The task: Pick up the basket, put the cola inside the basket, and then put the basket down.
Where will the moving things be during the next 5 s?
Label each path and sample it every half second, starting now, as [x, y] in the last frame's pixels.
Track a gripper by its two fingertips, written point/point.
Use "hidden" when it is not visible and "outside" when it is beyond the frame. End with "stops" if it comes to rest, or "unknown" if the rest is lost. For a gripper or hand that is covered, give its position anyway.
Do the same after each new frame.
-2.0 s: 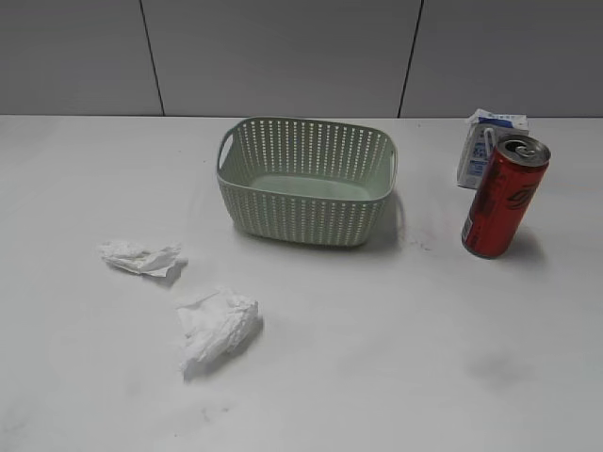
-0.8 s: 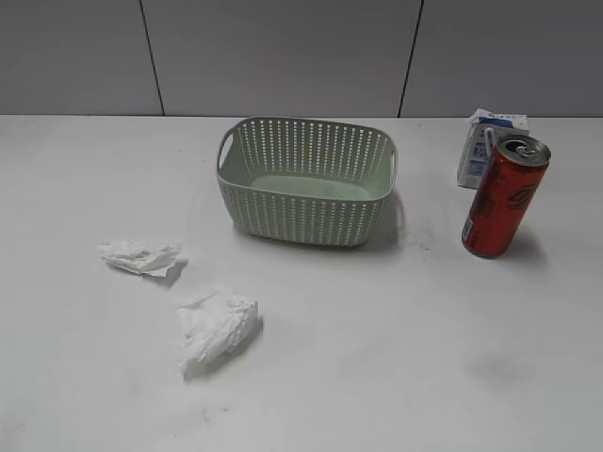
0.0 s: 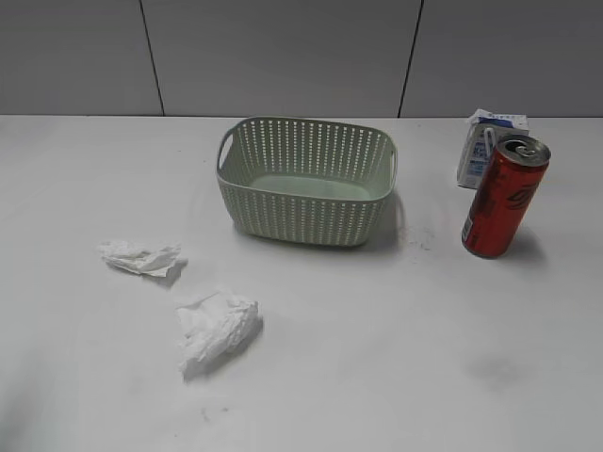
green plastic basket: [306, 182] [306, 182] [306, 182] [306, 182] [306, 182] [311, 181] [313, 134] [258, 115] [207, 201] [187, 241] [185, 248]
robot's left gripper: outside outside [118, 24]/[169, 36] [192, 82]/[236, 98] [217, 157]/[256, 169] [239, 174]/[240, 174] [249, 103]/[249, 103] [157, 119]/[157, 119] [96, 216]/[96, 216] [76, 253]/[76, 253] [69, 249]/[69, 249]

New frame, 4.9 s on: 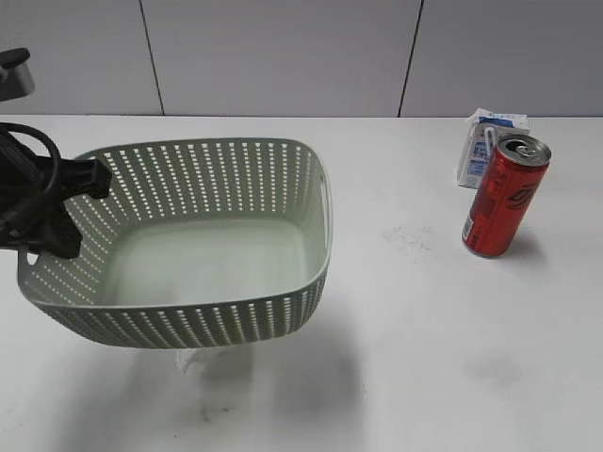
green plastic basket: [181, 243] [197, 265] [204, 266] [205, 265] [206, 263] [208, 261] [210, 260] [212, 260] [240, 263] [257, 272] [259, 274]
red cola can: [505, 196] [505, 196] [506, 196] [508, 194] [510, 193] [506, 171] [497, 119] [488, 68] [370, 90] [275, 200] [256, 255]
robot's left gripper: [71, 250]/[71, 250] [88, 262]/[88, 262] [97, 266]/[97, 266] [98, 264]/[98, 264] [100, 263]/[100, 263] [101, 262]/[101, 262] [102, 261]/[102, 261] [102, 261]/[102, 261] [137, 254]/[137, 254] [159, 266]/[159, 266] [159, 266]/[159, 266]
robot's right gripper: outside [561, 106]/outside [504, 134]/[568, 133] [490, 155]/[550, 154] [489, 156]/[549, 154] [495, 181]/[542, 180] [504, 163]/[553, 162] [506, 47]/[557, 66] [378, 26]/[427, 56] [257, 185]/[308, 189] [249, 203]/[303, 201]

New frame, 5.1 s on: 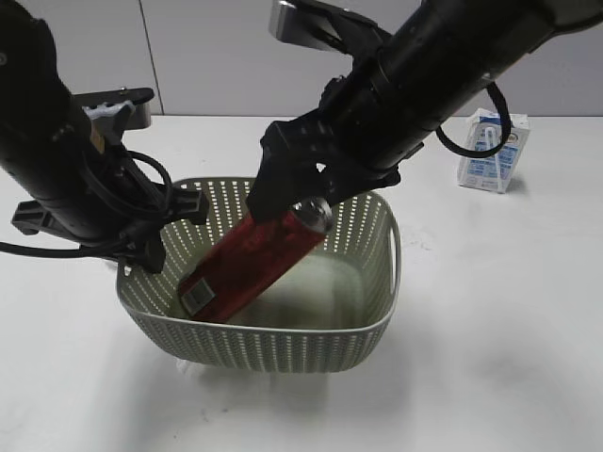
green plastic basket: [259, 274] [258, 275] [257, 277] [280, 208] [304, 218] [308, 222] stops
red cola can: [255, 261] [252, 285] [249, 310] [271, 235] [296, 238] [300, 243] stops
robot's left gripper: [159, 266]/[159, 266] [158, 267]/[158, 267] [157, 268]/[157, 268] [182, 207]/[182, 207] [221, 216]/[221, 216] [223, 222]/[228, 222] [173, 203]/[232, 202] outside/[62, 148] outside outside outside
robot's right gripper: [255, 209]/[310, 205] [347, 124]/[403, 110] [570, 105]/outside outside outside outside outside stops

